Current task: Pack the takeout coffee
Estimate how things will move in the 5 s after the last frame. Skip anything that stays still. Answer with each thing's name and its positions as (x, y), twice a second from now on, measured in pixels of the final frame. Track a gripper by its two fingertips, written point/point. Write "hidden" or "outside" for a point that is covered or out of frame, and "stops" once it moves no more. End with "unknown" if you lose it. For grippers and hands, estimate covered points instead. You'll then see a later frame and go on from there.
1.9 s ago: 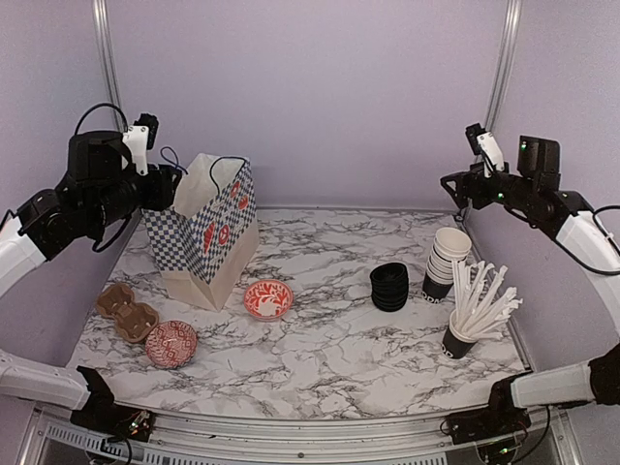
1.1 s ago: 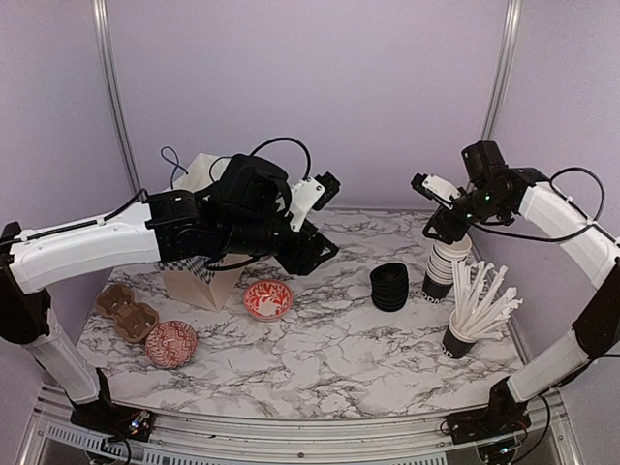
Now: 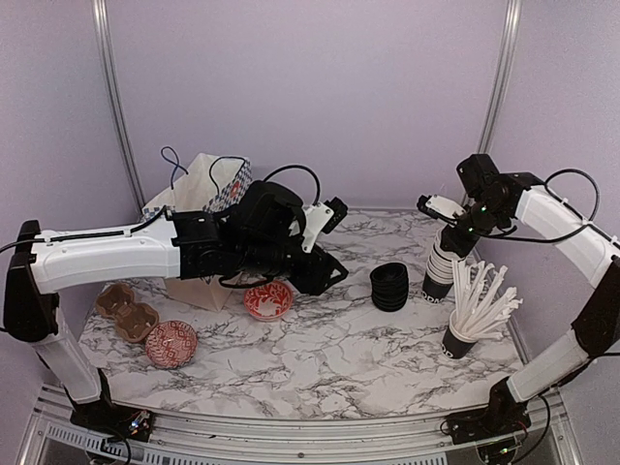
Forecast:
black paper cup: (449, 252) (448, 241) (448, 240) (450, 227) (450, 221) (441, 222) (402, 243) (370, 251) (347, 260) (338, 266) (341, 260)
black paper cup: (449, 249) (449, 238) (449, 237) (451, 224) (452, 217) (443, 218) (404, 239) (372, 247) (349, 256) (340, 262) (342, 257)
robot's left gripper: (326, 259)/(346, 275) (329, 260)/(349, 276) (345, 255)/(367, 269) (376, 224)/(402, 223) (396, 234)/(418, 227) (385, 230)/(407, 221) (376, 221)/(396, 210) (347, 246)/(367, 236) (314, 259)/(332, 247) (315, 261)/(329, 250) (318, 262)/(330, 252)
robot's right gripper: (443, 247)/(444, 245) (448, 231)/(448, 231) (449, 235)/(449, 235) (452, 220)/(452, 220) (454, 219)/(454, 219) (448, 213)/(448, 213) (417, 232)/(417, 231) (381, 239)/(381, 239) (348, 259)/(348, 259) stops

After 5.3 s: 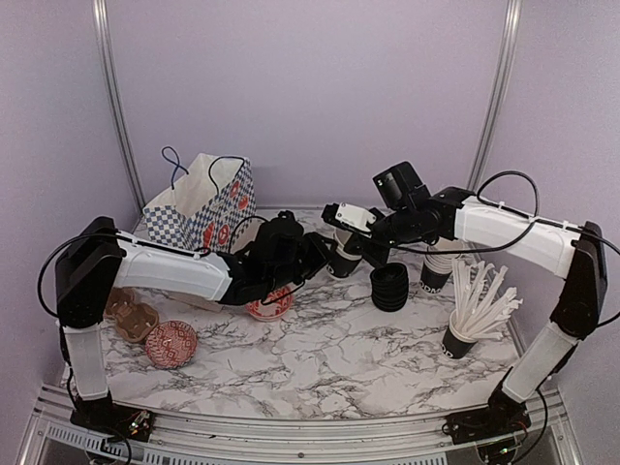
black paper cup: (346, 253) (345, 253) (344, 250) (340, 243) (334, 242) (336, 244) (336, 246) (339, 244) (345, 244) (353, 241) (355, 231)
black paper cup: (347, 250) (346, 250) (345, 247) (341, 241) (334, 239) (337, 241) (337, 243) (340, 242) (346, 241) (353, 238) (355, 227)
robot's left gripper: (322, 253)/(333, 243) (320, 242)/(330, 232) (319, 239)/(330, 230) (332, 248)/(339, 242) (330, 257)/(335, 252) (318, 245)/(323, 239) (327, 239)/(329, 237) (329, 244)/(332, 241) (335, 246)/(337, 244) (339, 246)/(340, 245) (333, 243)/(335, 241)
robot's right gripper: (345, 250)/(345, 250) (344, 245)/(344, 245) (344, 240)/(344, 240) (341, 235)/(341, 235) (336, 235)/(336, 235) (340, 236)/(340, 236) (338, 238)/(338, 238) (337, 240)/(337, 240) (342, 243)/(342, 243) (346, 243)/(346, 243) (337, 223)/(337, 223)

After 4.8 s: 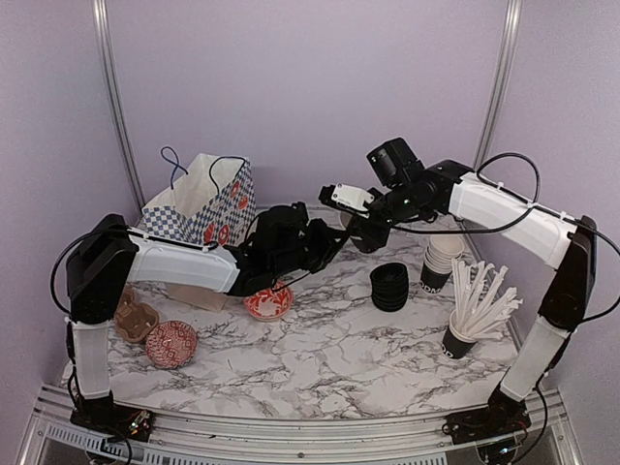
black paper cup: (360, 232) (345, 229) (351, 220) (342, 223) (337, 225) (330, 241) (322, 261) (321, 268) (320, 270) (311, 279) (291, 301)
black paper cup: (359, 229) (345, 224) (352, 215) (343, 218) (338, 220) (332, 236) (325, 256) (324, 264) (323, 265) (337, 249) (355, 224)
robot's left gripper: (342, 238)/(343, 237) (304, 261)/(316, 252) (295, 266)/(329, 281) (313, 244)/(345, 263) (321, 242)/(345, 256) (313, 259)/(334, 273) (301, 276)/(319, 296) (301, 281)/(318, 303) (300, 281)/(317, 304) (298, 276)/(316, 299) (269, 306)/(284, 328)
robot's right gripper: (347, 232)/(347, 232) (335, 207)/(335, 207) (346, 193)/(346, 193) (341, 194)/(341, 194) (339, 195)/(339, 195) (349, 197)/(352, 181) (356, 250)/(353, 235) (346, 262)/(344, 252) (343, 263)/(343, 262) (353, 250)/(353, 250) (378, 220)/(378, 220)

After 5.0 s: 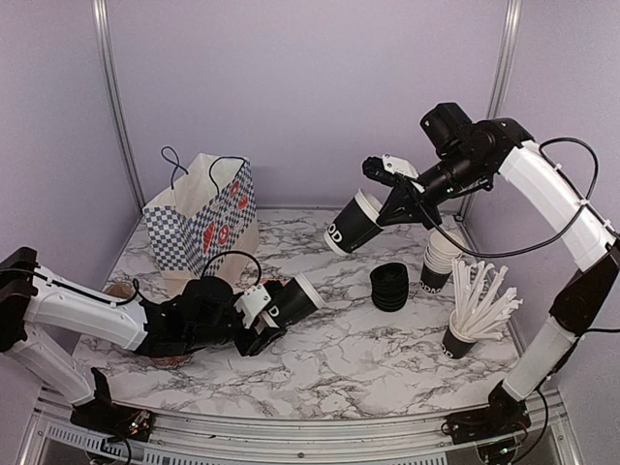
black paper cup: (292, 302) (284, 273) (283, 264) (287, 259) (298, 249) (307, 248) (326, 267) (332, 333) (322, 341) stops
black paper cup: (355, 223) (362, 236) stops
robot's left gripper: (269, 308)/(284, 330) (262, 282)/(280, 303) (262, 277)/(281, 297) (264, 274)/(283, 294) (281, 265)/(300, 284) (285, 261)/(305, 280) (246, 266)/(272, 275) (220, 285)/(244, 293) (218, 285)/(242, 295) (213, 285)/(237, 294) (214, 294)/(235, 303)
robot's right gripper: (379, 222)/(379, 222) (366, 232)/(366, 232) (368, 234)/(370, 230) (362, 228)/(365, 220) (357, 216)/(353, 196) (333, 237)/(333, 237) (344, 272)/(344, 272) (343, 335)/(343, 335) (331, 356)/(329, 351) (341, 311)/(337, 291) (345, 273)/(348, 260)

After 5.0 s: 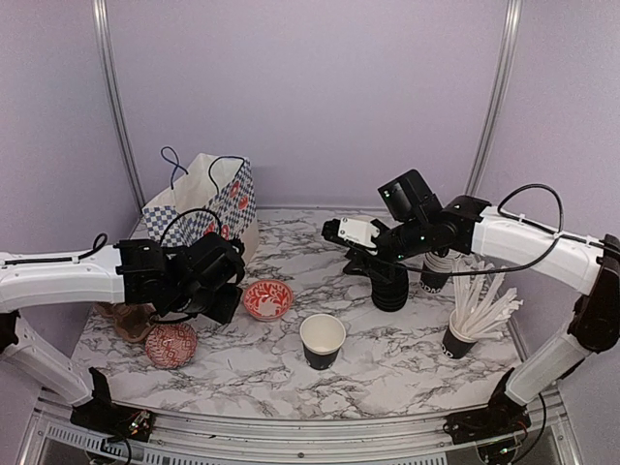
black plastic lid: (388, 273) (388, 273) (388, 273) (388, 273) (388, 273) (388, 273) (387, 272) (386, 271) (387, 266) (389, 257) (322, 294)
black plastic lid: (389, 277) (389, 277) (389, 277) (389, 277) (389, 277) (389, 277) (388, 276) (387, 274) (387, 269) (389, 260) (363, 340)
robot's left gripper: (216, 292)/(237, 302) (233, 284)/(258, 296) (237, 288)/(262, 300) (237, 293)/(261, 305) (237, 295)/(260, 306) (238, 295)/(261, 307) (238, 295)/(261, 307) (238, 295)/(261, 307) (245, 293)/(268, 306) (257, 285)/(280, 298) (322, 243)/(348, 256)
robot's right gripper: (346, 270)/(348, 258) (379, 278)/(382, 264) (379, 280)/(381, 267) (382, 289)/(384, 277) (382, 285)/(383, 282) (382, 286)/(383, 281) (383, 287)/(384, 282) (383, 285)/(383, 284) (386, 270)/(386, 270) (388, 254)/(388, 254) (383, 240)/(384, 239)

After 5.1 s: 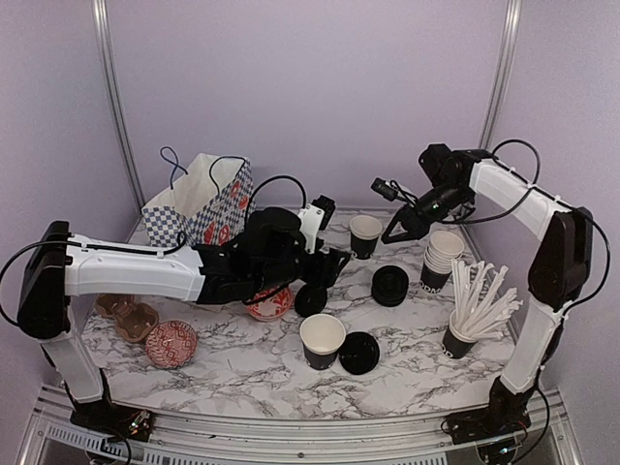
black paper cup: (322, 341) (319, 342) (319, 342) (319, 342) (316, 331) (314, 323) stops
black plastic lid: (311, 299) (322, 292) (320, 284) (319, 281) (319, 281) (319, 281) (319, 281) (320, 283) (322, 285) (330, 251) (333, 210)
black plastic lid: (358, 353) (363, 370) (363, 370) (359, 363) (359, 329) (360, 303) (360, 295) stops
robot's left gripper: (322, 244)/(348, 257) (297, 249)/(323, 264) (264, 239)/(293, 252) (247, 244)/(276, 257) (240, 250)/(269, 262) (241, 251)/(270, 264) (235, 251)/(264, 264) (229, 248)/(259, 260) (229, 248)/(259, 260) (240, 241)/(275, 260) (268, 212)/(304, 247)
robot's right gripper: (384, 240)/(385, 240) (380, 308)/(378, 297) (382, 384)/(372, 368) (372, 380)/(363, 365) (371, 333)/(370, 324) (369, 301)/(370, 293) (343, 265)/(346, 252) (328, 270)/(334, 261) (329, 278)/(331, 276) (335, 240)/(336, 238) (331, 210)/(331, 210)

